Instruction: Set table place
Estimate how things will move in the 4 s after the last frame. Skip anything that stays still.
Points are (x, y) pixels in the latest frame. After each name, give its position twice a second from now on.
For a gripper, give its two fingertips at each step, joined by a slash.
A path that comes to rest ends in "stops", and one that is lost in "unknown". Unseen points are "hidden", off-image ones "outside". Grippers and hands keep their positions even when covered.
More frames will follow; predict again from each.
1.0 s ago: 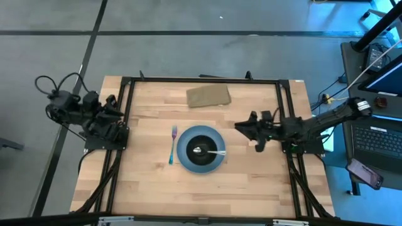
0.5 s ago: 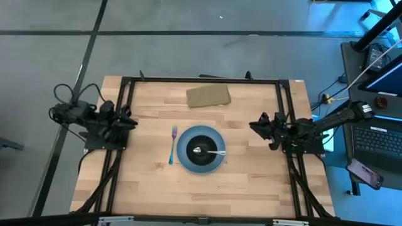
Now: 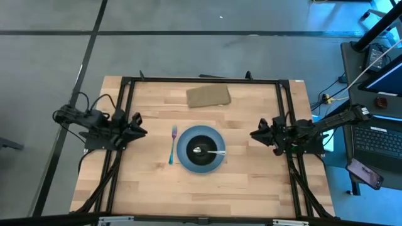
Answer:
robot's left gripper: (147, 133)/(145, 135) (152, 140)/(151, 142) (154, 149)/(153, 149) stops
robot's right gripper: (252, 136)/(251, 134) (253, 137)/(251, 135) (248, 142)/(248, 140) (248, 145)/(248, 143) (249, 144)/(249, 141) (255, 139)/(254, 136) stops

